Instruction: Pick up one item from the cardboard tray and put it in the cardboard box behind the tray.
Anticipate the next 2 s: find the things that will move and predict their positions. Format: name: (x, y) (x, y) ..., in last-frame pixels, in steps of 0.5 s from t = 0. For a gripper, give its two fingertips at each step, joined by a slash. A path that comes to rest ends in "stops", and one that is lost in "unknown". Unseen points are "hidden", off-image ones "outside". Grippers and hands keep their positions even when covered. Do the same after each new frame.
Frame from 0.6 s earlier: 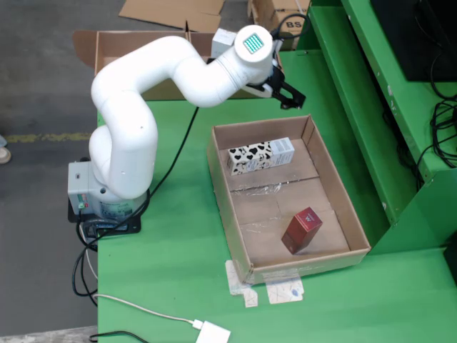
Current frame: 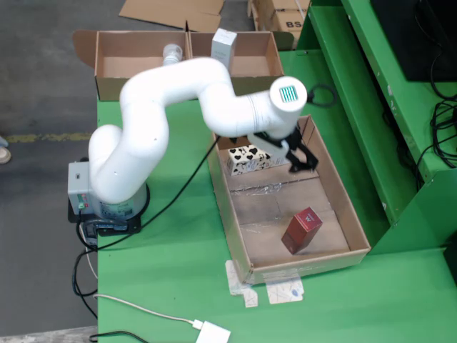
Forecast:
shallow cardboard tray: (287, 199) (286, 198) (280, 206) (271, 232) (256, 257)
dark red carton: (302, 230) (298, 237) (283, 253) (263, 281) (234, 314)
black-and-white patterned carton: (261, 156) (259, 155) (253, 162) (249, 183) (245, 206)
black robot gripper: (314, 166)/(296, 171) (298, 233)/(282, 232) (271, 277)/(258, 273) (240, 313)/(233, 306) (200, 336)/(200, 331)

